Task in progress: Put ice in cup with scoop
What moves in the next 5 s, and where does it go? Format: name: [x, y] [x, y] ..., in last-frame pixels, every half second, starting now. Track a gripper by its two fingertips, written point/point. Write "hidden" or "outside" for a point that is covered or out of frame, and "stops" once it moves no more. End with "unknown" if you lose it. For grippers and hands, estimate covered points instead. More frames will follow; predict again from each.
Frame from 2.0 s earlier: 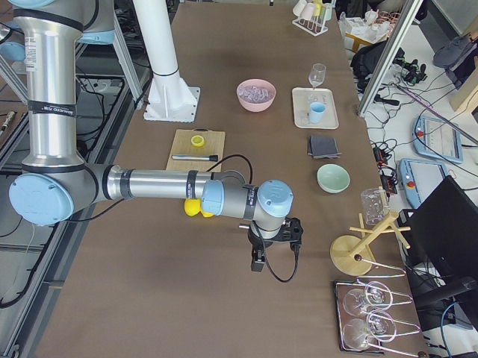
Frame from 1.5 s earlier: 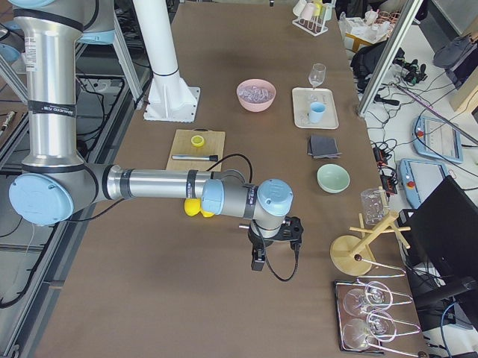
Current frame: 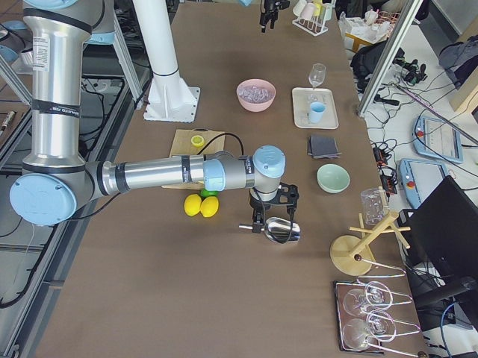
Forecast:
metal scoop: [275, 229] [275, 229] [275, 229] [275, 229] [275, 229] [275, 229] [275, 228] [277, 219] [278, 195] [279, 172] [280, 152]
robot's left gripper: [272, 27]/[264, 31] [268, 39]/[258, 42] [268, 46]/[255, 48] [268, 55]/[253, 56] [268, 65]/[252, 66] [270, 70]/[254, 71] [270, 72]/[254, 73] [269, 71]/[254, 72] [268, 75]/[252, 76] [267, 80]/[252, 81] [267, 81]/[252, 82]
robot's right gripper: [259, 206]/[256, 230] [255, 207]/[252, 229] [251, 212]/[248, 233] [249, 215]/[247, 234] [248, 217]/[246, 236] [246, 219]/[244, 236] [245, 225]/[245, 232] [247, 217]/[246, 222] [247, 198]/[248, 202] [250, 184]/[253, 188] [257, 170]/[261, 172]

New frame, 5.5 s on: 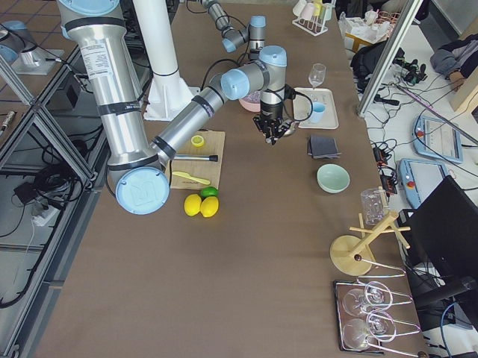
metal scoop: [281, 131] [275, 123] [270, 115] [262, 105] [256, 97] [254, 96] stops
robot's right gripper: [268, 142]/[273, 144] [271, 133]/[276, 134] [261, 125]/[266, 126] [255, 114]/[260, 114] [252, 106]/[257, 106] [250, 99]/[254, 99] [247, 98]/[252, 98] [249, 97]/[254, 97] stops

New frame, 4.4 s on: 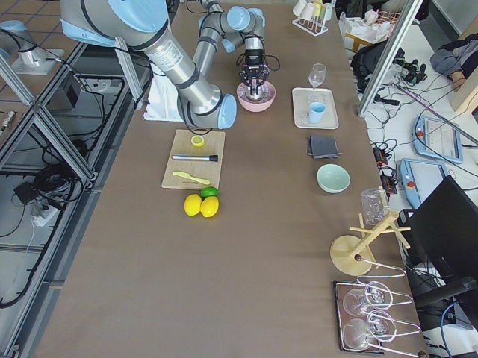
metal scoop: [255, 92] [255, 92] [256, 94] [257, 95] [258, 95] [258, 96] [257, 96] [257, 96] [258, 96] [266, 97] [274, 97]
robot's right gripper: [252, 96]/[256, 96] [252, 97]/[256, 97] [253, 103]/[257, 103] [254, 105]/[258, 105] [255, 109]/[259, 108] [256, 111]/[260, 110] [253, 115]/[257, 114] [251, 115]/[255, 115] [254, 114]/[258, 114] [257, 112]/[261, 112] [265, 113]/[269, 114]

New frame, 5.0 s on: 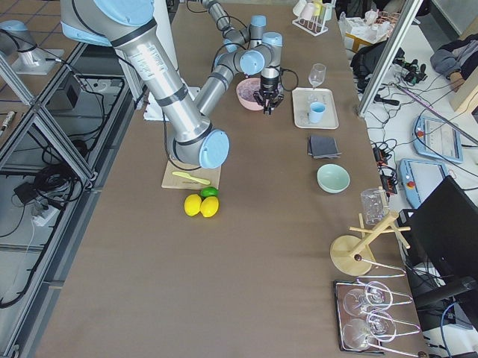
metal scoop: [273, 97] [292, 97] [309, 100] [312, 102] [312, 103] [313, 105] [312, 106] [311, 107] [309, 107] [308, 107] [305, 107]
robot's left gripper: [268, 81]/[253, 82] [268, 79]/[253, 80] [266, 68]/[250, 69] [265, 58]/[250, 58] [273, 46]/[258, 46] [281, 18]/[269, 19] [279, 1]/[272, 2] outside outside outside outside/[267, 0]
robot's right gripper: [265, 113]/[269, 114] [275, 116]/[279, 118] [286, 117]/[289, 119] [290, 114]/[293, 117] [290, 114]/[294, 116] [294, 113]/[297, 115] stops

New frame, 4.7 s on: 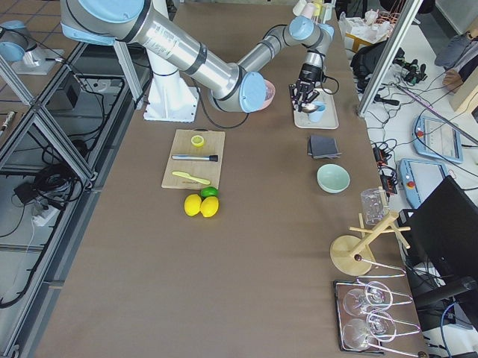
metal scoop: [308, 107] [303, 107] [297, 129] [290, 163] [283, 191] [275, 210] [272, 215] [270, 219] stops
robot's right gripper: [294, 111]/[298, 112] [290, 110]/[295, 111] [272, 128]/[275, 130] [259, 166]/[260, 170] [251, 190]/[251, 194] [241, 208]/[241, 213] [240, 214]/[240, 218] [242, 215]/[242, 221] [247, 203]/[248, 222] [254, 202]/[254, 224] [249, 221]/[251, 245]

